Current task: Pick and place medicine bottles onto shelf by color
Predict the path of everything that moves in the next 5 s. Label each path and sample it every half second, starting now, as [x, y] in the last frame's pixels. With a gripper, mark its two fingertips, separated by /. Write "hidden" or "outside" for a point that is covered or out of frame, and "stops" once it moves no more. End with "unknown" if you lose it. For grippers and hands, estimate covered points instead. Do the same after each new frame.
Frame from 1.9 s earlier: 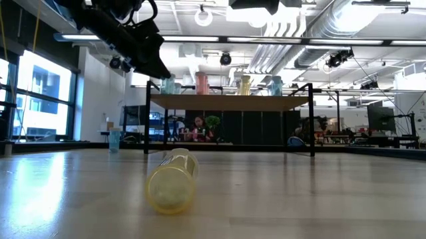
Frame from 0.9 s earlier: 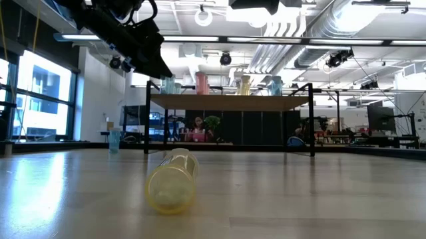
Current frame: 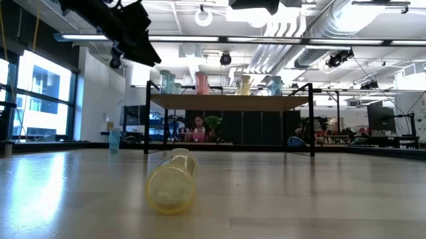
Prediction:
robot's left gripper: [155, 66]/[160, 63] [149, 74]/[157, 74] [150, 80]/[158, 80] [153, 79]/[160, 79] [154, 78]/[161, 78] [149, 69]/[157, 69] [154, 49]/[157, 43] [141, 46]/[141, 37] [128, 84]/[130, 79] [108, 118]/[111, 118] [101, 122]/[109, 123]
robot's right gripper: outside/[232, 8] outside/[232, 8] outside/[232, 8] outside/[232, 8] outside/[232, 8] outside/[232, 9] outside/[235, 12] [219, 4]/[224, 21] [217, 7]/[222, 23] [212, 9]/[217, 24] [213, 13]/[218, 26]

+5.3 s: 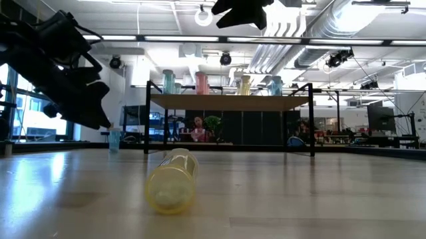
light blue pill bottle: [114, 140] [114, 140] [114, 140] [114, 140] [114, 140] [114, 140] [114, 140] [126, 106] [137, 72] [149, 38] [165, 52]
robot's left gripper: [99, 127]/[109, 126] [104, 131]/[113, 130] [101, 137]/[112, 137] [106, 142]/[117, 142] [109, 149]/[121, 149] [112, 150]/[119, 150] [114, 152]/[119, 152] [115, 148]/[118, 147] [137, 113]/[137, 109] [162, 52]/[159, 47] [177, 67]/[175, 64]
robot's right gripper: [213, 14]/[217, 26] [213, 13]/[218, 26] [208, 6]/[214, 20] [206, 1]/[211, 16] [206, 1]/[211, 16] [206, 1]/[211, 16] [206, 1]/[211, 16] [208, 5]/[213, 19] [208, 5]/[213, 19] outside/[210, 14] outside/[200, 2]

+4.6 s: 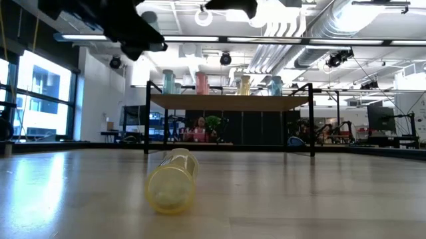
light blue pill bottle: [152, 31] [168, 58] [170, 68] [175, 61] [176, 60] [176, 60] [178, 58] [191, 44] [227, 20] [264, 20] [277, 57]
robot's left gripper: [166, 48]/[163, 42] [177, 74]/[175, 71] [178, 86]/[177, 84] [185, 79]/[183, 76] [188, 75]/[186, 72] [187, 75]/[186, 72] [188, 77]/[187, 72] [187, 78]/[185, 72] stops
robot's right gripper: outside/[206, 8] outside/[200, 7] [178, 32]/[180, 42] [168, 39]/[171, 49] [168, 40]/[171, 48] [169, 42]/[171, 48] [169, 42]/[171, 47] [178, 29]/[180, 35] [218, 1]/[219, 6] [259, 6]/[261, 8] [271, 49]/[275, 52]

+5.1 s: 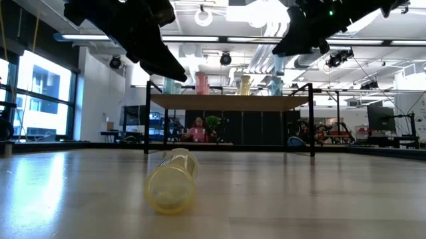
light blue pill bottle: [279, 62] [284, 77] [286, 80] [285, 84] stops
robot's right gripper: [272, 52]/[276, 54] [276, 68]/[280, 70] [278, 72]/[282, 73] [277, 76]/[281, 77] [277, 77]/[283, 79] [275, 73]/[281, 75] [278, 59]/[284, 62] [271, 33]/[277, 36] [258, 33]/[262, 36] [258, 56]/[258, 56] [261, 75]/[261, 75]

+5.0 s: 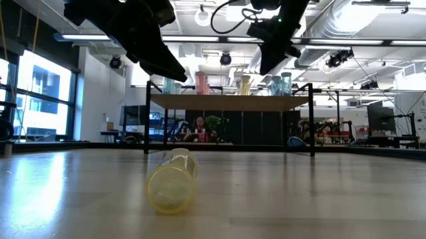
robot's right gripper: [261, 75]/[261, 75] [267, 80]/[267, 80] [265, 80]/[265, 80] [266, 85]/[266, 85] [265, 86]/[265, 86] [266, 85]/[266, 85] [269, 86]/[269, 86] [271, 86]/[271, 86] [266, 85]/[266, 85] [261, 63]/[261, 63] [260, 69]/[260, 69]

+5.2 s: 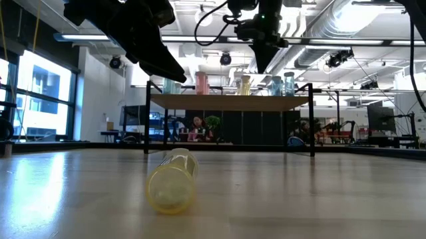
robot's right gripper: [261, 73]/[261, 73] [262, 74]/[262, 74] [264, 80]/[264, 80] [268, 80]/[268, 80] [271, 80]/[271, 80] [273, 80]/[273, 80] [267, 80]/[267, 80] [272, 81]/[272, 81] [274, 80]/[274, 80] [269, 80]/[269, 80] [274, 80]/[274, 80]

